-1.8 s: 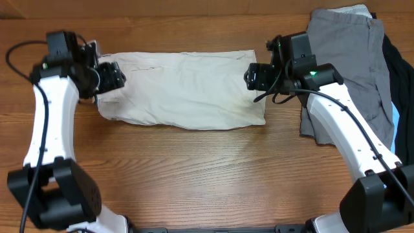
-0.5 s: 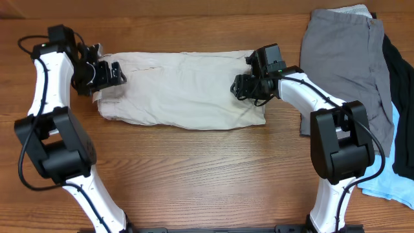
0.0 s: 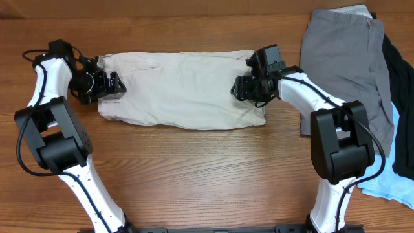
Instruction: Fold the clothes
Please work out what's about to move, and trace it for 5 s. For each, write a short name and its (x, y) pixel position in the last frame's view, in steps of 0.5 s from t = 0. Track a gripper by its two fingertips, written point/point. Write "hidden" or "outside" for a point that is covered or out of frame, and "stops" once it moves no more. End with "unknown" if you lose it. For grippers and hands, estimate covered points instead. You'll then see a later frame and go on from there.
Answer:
beige shorts: (182, 90) (186, 89) (176, 93) (165, 96) (163, 94) (175, 92) (187, 94) (190, 96) (191, 96) (192, 96) (196, 97)
robot's left gripper: (103, 98)/(126, 89) (120, 88)/(135, 84) (130, 92)/(132, 91) (98, 82)/(100, 82) (106, 74)/(108, 74) (125, 70)/(126, 70) (183, 69)/(185, 70) (175, 81)/(177, 82) (184, 79)/(186, 80) (178, 72)/(208, 80) (210, 74)/(238, 83)
robot's right gripper: (232, 92)/(248, 94) (232, 92)/(248, 94) (232, 93)/(246, 95) (226, 85)/(238, 88) (219, 95)/(219, 95) (219, 102)/(219, 102) (219, 102)/(219, 102) (219, 102)/(219, 102) (216, 99)/(221, 101) (279, 21)/(293, 31) (280, 32)/(294, 43)

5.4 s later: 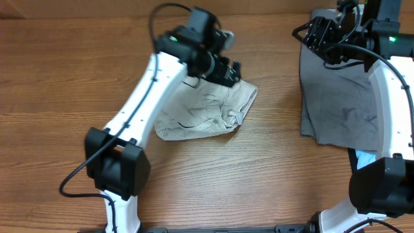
beige shorts: (199, 98) (199, 98) (199, 98) (206, 97) (216, 96) (219, 98) (219, 98) (211, 97) (178, 95) stops
robot's left gripper: (213, 72)/(241, 79) (151, 54)/(182, 51) (149, 55)/(180, 52) (148, 55)/(180, 52) (148, 54)/(179, 53) (148, 54)/(179, 53) (148, 55)/(179, 53) (148, 57)/(179, 56) (141, 58)/(173, 58) (147, 65)/(179, 66) (193, 100)/(219, 112)
robot's right gripper: (293, 33)/(307, 44) (237, 60)/(253, 65) (213, 75)/(223, 77) (219, 63)/(219, 63) (251, 82)/(251, 82) (257, 78)/(277, 89) (249, 94)/(257, 97) (246, 107)/(246, 107) (203, 111)/(203, 111) (243, 49)/(259, 60) (288, 40)/(304, 52)

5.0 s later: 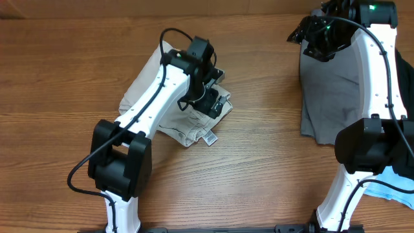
beige shorts: (175, 96) (145, 90) (109, 84) (83, 79) (79, 77) (79, 77) (79, 75) (77, 63) (75, 52) stops
robot's left gripper: (193, 101)/(218, 113) (186, 115)/(212, 121) (133, 104)/(161, 101) (96, 91)/(122, 81) (92, 92)/(121, 82) (74, 100)/(106, 90) (78, 110)/(108, 102) (78, 89)/(106, 81) (78, 76)/(105, 69) (79, 73)/(107, 66) (43, 40)/(81, 31)
robot's right gripper: (288, 40)/(304, 52) (289, 41)/(305, 52) (289, 41)/(305, 53) (289, 42)/(305, 53) (291, 48)/(308, 58) (291, 49)/(309, 60) (291, 49)/(309, 60) (291, 50)/(309, 61) (291, 50)/(309, 61) (289, 43)/(311, 55) (306, 28)/(338, 43)

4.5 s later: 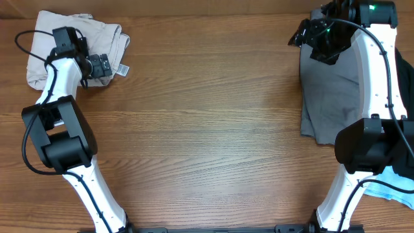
robot's left gripper: (79, 74)/(107, 68) (44, 39)/(82, 31) (44, 44)/(83, 35) stops
robot's right gripper: (289, 43)/(310, 55) (303, 29)/(335, 43) (328, 28)/(365, 45) (328, 27)/(365, 45) (369, 23)/outside (329, 92)/(367, 98) (304, 125)/(337, 125) (299, 132)/(330, 132) stops

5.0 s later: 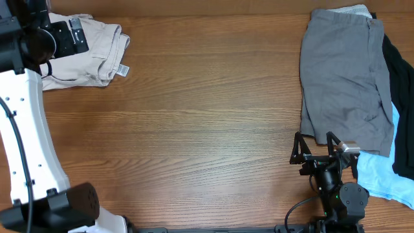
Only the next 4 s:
robot's left gripper: (42, 43)/(82, 34) (39, 44)/(94, 43) (80, 102)/(124, 102) (111, 131)/(147, 136) (117, 134)/(151, 138) stops

